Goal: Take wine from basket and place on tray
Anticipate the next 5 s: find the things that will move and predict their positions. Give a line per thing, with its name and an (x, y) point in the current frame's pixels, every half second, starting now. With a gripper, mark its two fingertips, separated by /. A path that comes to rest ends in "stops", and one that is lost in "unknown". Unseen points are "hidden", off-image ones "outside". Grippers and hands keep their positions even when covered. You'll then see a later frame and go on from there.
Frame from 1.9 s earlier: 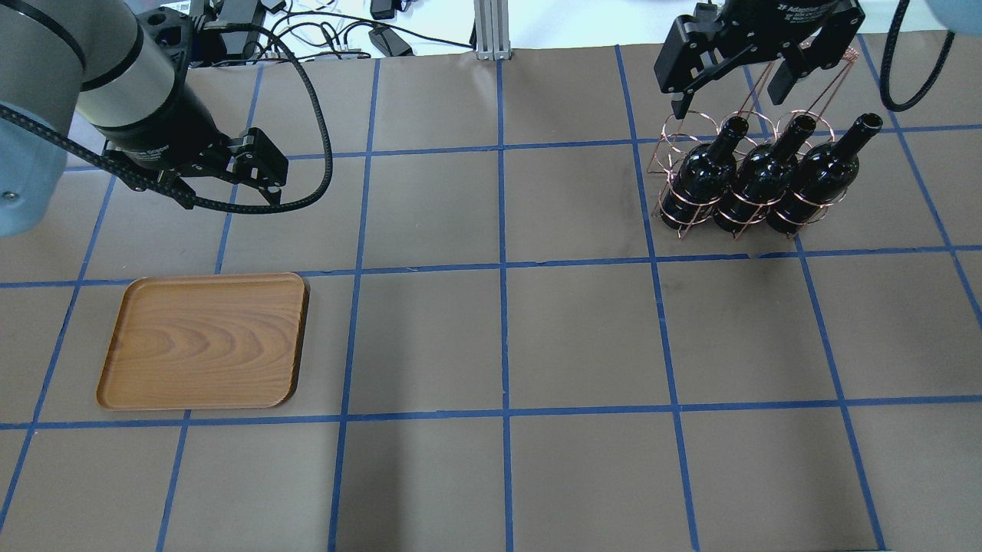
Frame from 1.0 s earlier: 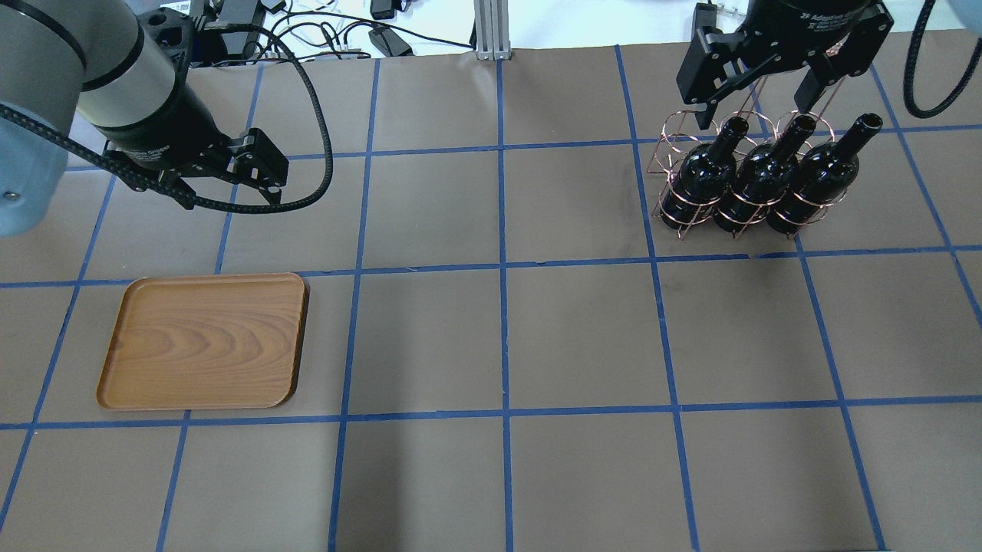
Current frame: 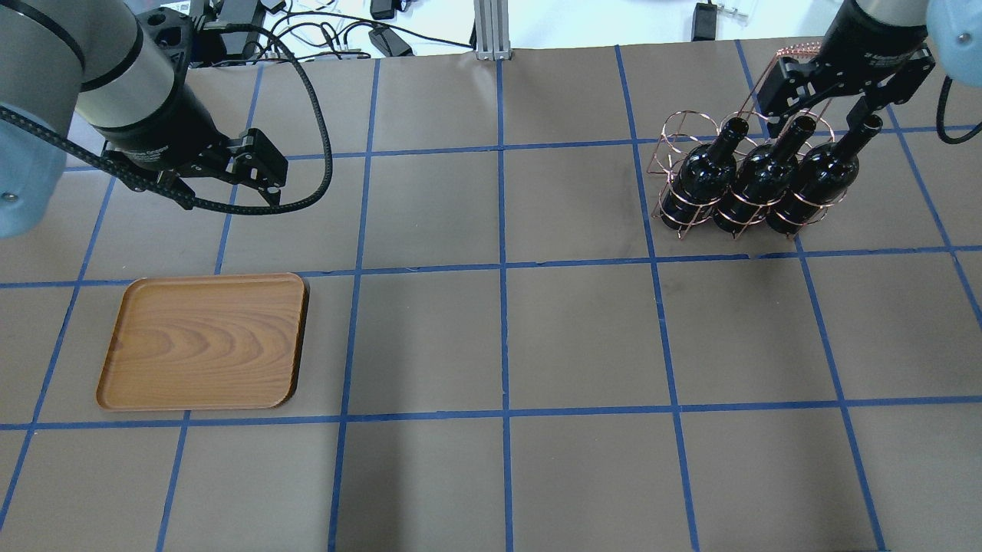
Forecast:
dark wine bottle: (763, 178) (763, 178) (763, 178) (763, 178) (763, 178) (763, 178) (763, 178) (763, 178) (763, 177) (773, 165) (797, 138)
robot's right gripper: (775, 129)/(849, 122) (777, 142)/(843, 135) (772, 143)/(828, 137) (771, 135)/(821, 129) (767, 140)/(812, 135) (764, 141)/(805, 136) (771, 150)/(800, 147) (772, 146)/(801, 143) (777, 146)/(802, 143) (782, 132)/(806, 129) (823, 80)/(851, 77)

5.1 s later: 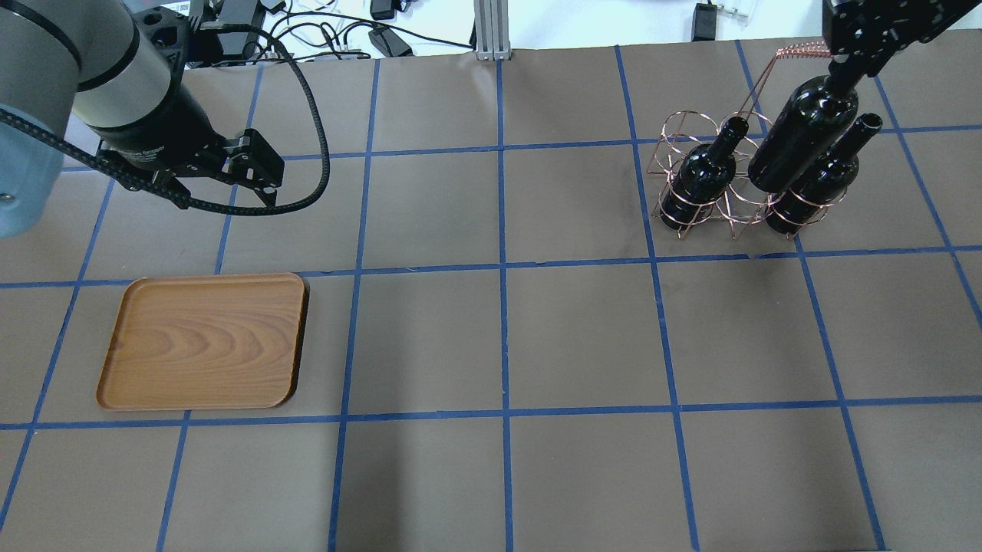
dark wine bottle: (804, 130) (772, 172) (582, 244) (455, 293) (439, 316) (439, 325) stops
robot's left gripper: (190, 201)/(270, 199) (189, 201)/(269, 199) (183, 202)/(264, 201) (167, 209)/(249, 206) (151, 210)/(234, 206) (149, 211)/(232, 206) (153, 211)/(235, 206) (157, 214)/(239, 209) (204, 217)/(283, 212) (310, 241)/(390, 244) (362, 272)/(437, 281)
robot's right gripper: (839, 73)/(869, 69) (811, 103)/(848, 102) (574, 193)/(607, 197) (429, 253)/(456, 260) (422, 285)/(447, 292) (423, 295)/(446, 302) (419, 298)/(446, 307) (414, 223)/(483, 241) (584, 143)/(669, 147) (686, 130)/(780, 131) (689, 119)/(780, 117)

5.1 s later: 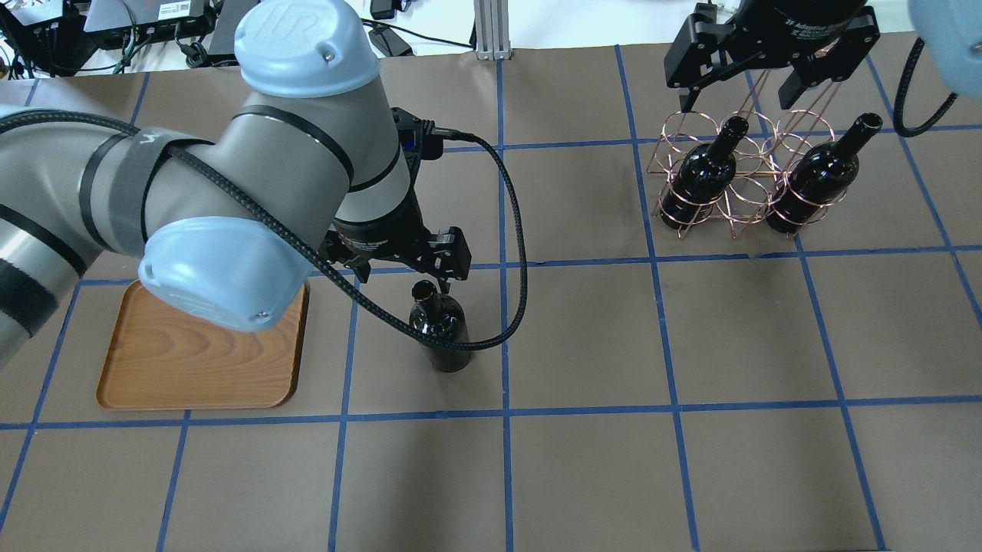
dark wine bottle: (439, 328) (439, 328) (439, 328) (439, 328) (439, 328) (430, 321) (397, 297) (325, 262) (240, 269) (173, 292) (163, 299)
robot's left gripper: (367, 276)/(441, 285) (388, 290)/(454, 298) (397, 307)/(452, 315) (405, 310)/(443, 315) (402, 304)/(448, 311) (411, 305)/(440, 309) (407, 295)/(432, 299) (286, 224)/(312, 228) (128, 212)/(153, 216) (93, 254)/(115, 257) (105, 267)/(126, 269)
robot's right gripper: (687, 106)/(778, 103) (681, 114)/(769, 112) stops

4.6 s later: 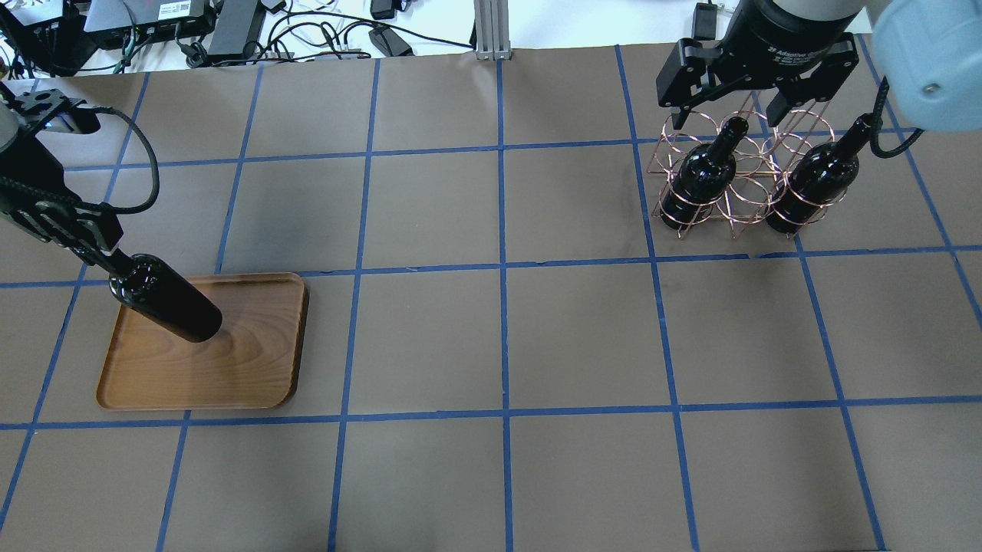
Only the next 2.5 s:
robot's left gripper: (95, 258)/(116, 261) (105, 267)/(127, 270) (75, 248)/(132, 254) (94, 207)/(171, 206) (170, 191)/(249, 193) (209, 196)/(287, 202)

